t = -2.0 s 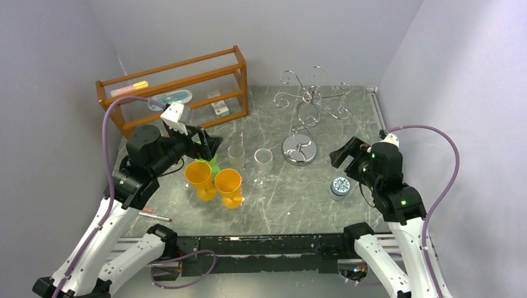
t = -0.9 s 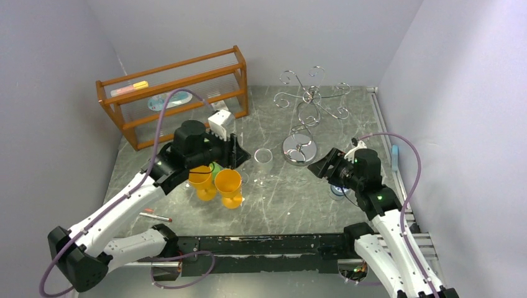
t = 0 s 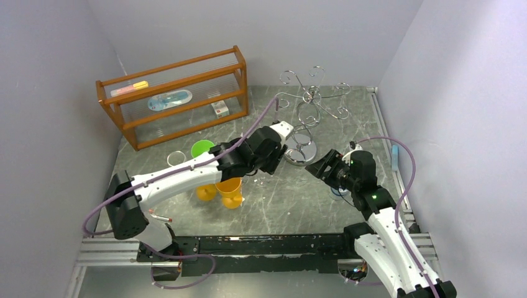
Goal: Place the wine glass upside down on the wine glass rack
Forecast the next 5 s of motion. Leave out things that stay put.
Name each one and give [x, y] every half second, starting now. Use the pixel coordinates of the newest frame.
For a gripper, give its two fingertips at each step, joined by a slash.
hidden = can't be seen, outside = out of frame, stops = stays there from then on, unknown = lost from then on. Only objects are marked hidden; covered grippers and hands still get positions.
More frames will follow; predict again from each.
clear wine glass: [263, 167] [263, 167] [271, 166] [287, 159] [303, 154] [310, 153] [312, 154] [317, 154] [324, 153] [324, 149] [316, 140]
robot's left gripper: [269, 157]/[278, 163] [270, 164]/[270, 165] [273, 172]/[274, 172] [285, 163]/[286, 164] [298, 160]/[299, 160] [305, 160]/[305, 161] [308, 162]/[308, 162] [300, 160]/[312, 170] [265, 157]/[282, 168] [249, 150]/[269, 159] [245, 146]/[268, 154]
robot's right gripper: [307, 167]/[318, 174] [307, 167]/[317, 175] [309, 164]/[316, 178] [310, 151]/[312, 167] [319, 144]/[315, 154] [319, 143]/[317, 148] [318, 144]/[316, 148] [320, 149]/[320, 149] [331, 143]/[331, 143] [330, 141]/[330, 141] [315, 133]/[315, 133]

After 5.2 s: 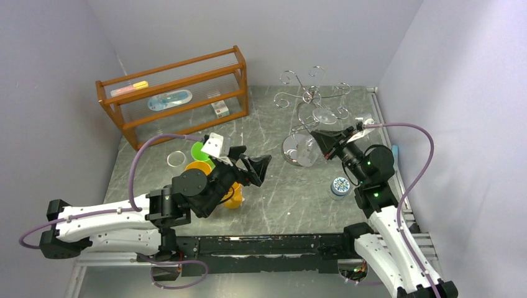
clear wine glass: [313, 137] [309, 131] [302, 131] [300, 134] [302, 136] stops
clear champagne flute: hidden hidden hidden hidden hidden hidden hidden [237, 163] [237, 163] [240, 163] [250, 161]
robot's left gripper: [246, 146]/[269, 155] [250, 149]/[273, 158] [250, 150]/[273, 159] [247, 149]/[271, 157] [247, 151]/[270, 158] [249, 146]/[274, 154] [236, 141]/[259, 146] [238, 146]/[252, 150] [241, 148]/[249, 151] [247, 154]/[248, 154] [254, 152]/[255, 152]
robot's right gripper: [314, 130]/[315, 130] [313, 123]/[314, 123] [298, 126]/[299, 126] [297, 125]/[297, 125] [304, 128]/[304, 127] [303, 129]/[310, 127] [307, 138]/[321, 134] [319, 146]/[333, 148] [319, 150]/[332, 153] [319, 152]/[333, 157] [323, 154]/[334, 162]

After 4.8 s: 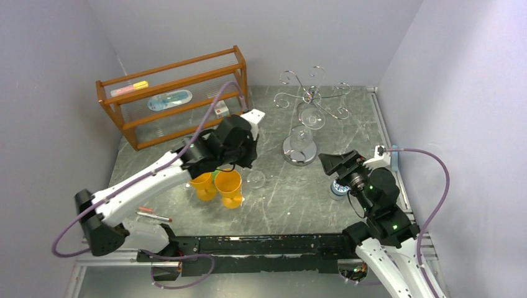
clear champagne flute: [245, 162] [262, 157] [263, 129] [289, 106] [323, 86] [330, 84] [333, 91] [331, 93] [354, 114] [360, 134] [360, 140]
robot's left gripper: [254, 155]/[255, 156] [255, 150]/[256, 150] [236, 133]/[237, 134] [258, 91]/[258, 91] [282, 86]/[282, 86] [287, 85]/[286, 86] [290, 92]/[290, 92] [290, 96]/[288, 104] [264, 108]/[276, 117] [248, 127]/[268, 135] [252, 134]/[271, 143]
robot's right gripper: [321, 154]/[333, 162] [329, 148]/[339, 155] [343, 148]/[349, 144] [339, 142]/[343, 129] [334, 106]/[329, 98] [347, 93]/[339, 84] [346, 80]/[344, 78] [345, 79]/[344, 79] [363, 100]/[364, 99] [361, 123]/[362, 123] [358, 133]/[359, 133]

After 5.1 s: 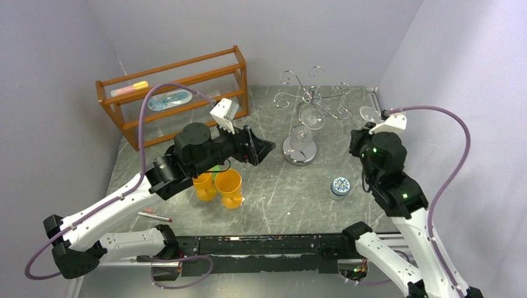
clear champagne flute: [360, 141] [357, 130] [358, 124] [349, 128] [343, 129] [339, 127] [337, 129] [335, 134] [337, 133] stops
robot's left gripper: [255, 135]/[273, 144] [264, 139]/[282, 148] [261, 137]/[279, 145] [258, 131]/[277, 139] [256, 129]/[275, 138] [255, 129]/[273, 137] [253, 131]/[272, 138] [258, 134]/[275, 142] [257, 134]/[275, 141] [256, 133]/[274, 141] [251, 135]/[269, 143]
robot's right gripper: [356, 131]/[358, 132] [356, 117]/[357, 118] [360, 113]/[361, 114] [344, 117]/[345, 117] [336, 118]/[337, 117] [329, 116]/[330, 115] [327, 119]/[328, 119] [325, 126]/[326, 126] [329, 125]/[330, 124] [335, 125]/[336, 124] [329, 128]/[337, 124]

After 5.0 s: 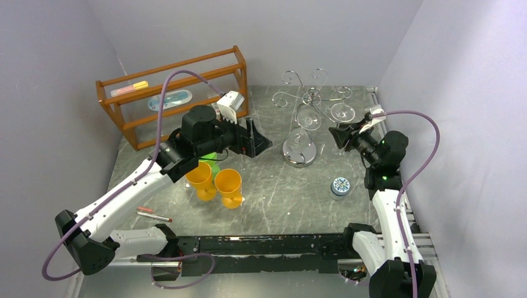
orange plastic goblet: [230, 188] [230, 188] [230, 188] [230, 187] [231, 181] [238, 151] [230, 108] [232, 80] [238, 62] [236, 63] [235, 71]
robot's left gripper: [252, 135]/[270, 143] [235, 139]/[255, 149] [232, 164]/[244, 174] [231, 179]/[242, 189] [239, 188]/[239, 189] [237, 149]/[237, 149] [217, 113]/[217, 113] [218, 89]/[218, 89] [232, 76]/[232, 76] [227, 78]/[228, 78] [225, 88]/[225, 89]
robot's right gripper: [330, 127]/[337, 124] [330, 133]/[347, 128] [344, 131]/[364, 128] [355, 121]/[378, 120] [362, 113]/[381, 116] [355, 102]/[371, 106] [349, 95]/[358, 96] [350, 73]/[352, 76] [271, 71]/[275, 73] [249, 62]/[252, 65] [254, 54]/[254, 57]

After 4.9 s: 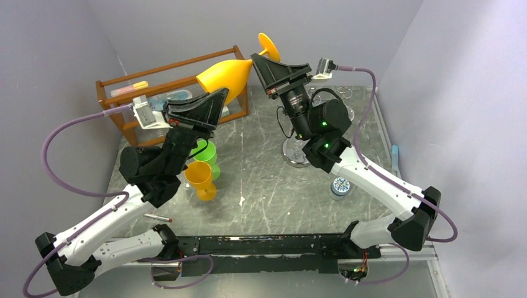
orange plastic goblet: [236, 70] [231, 77] [231, 82] [239, 89] [237, 112] [237, 125] [236, 128] [236, 122] [219, 111] [223, 108] [224, 109]
robot's left gripper: [225, 88]/[225, 88] [221, 96]/[222, 96] [224, 100]/[237, 112] [217, 129]/[236, 143] [206, 114]/[218, 129] [226, 112]/[236, 113] [224, 111]/[231, 111] [233, 114]/[233, 114] [211, 104]/[211, 104] [215, 102]/[215, 102] [217, 107]/[217, 107]
robot's right gripper: [254, 54]/[254, 57] [248, 59]/[248, 61] [240, 66]/[240, 66] [251, 70]/[251, 70] [237, 100]/[238, 99] [233, 118]/[233, 117] [231, 123]/[232, 123] [231, 124]/[231, 123] [236, 139]/[241, 116] [232, 122]/[237, 112] [231, 111]/[231, 111]

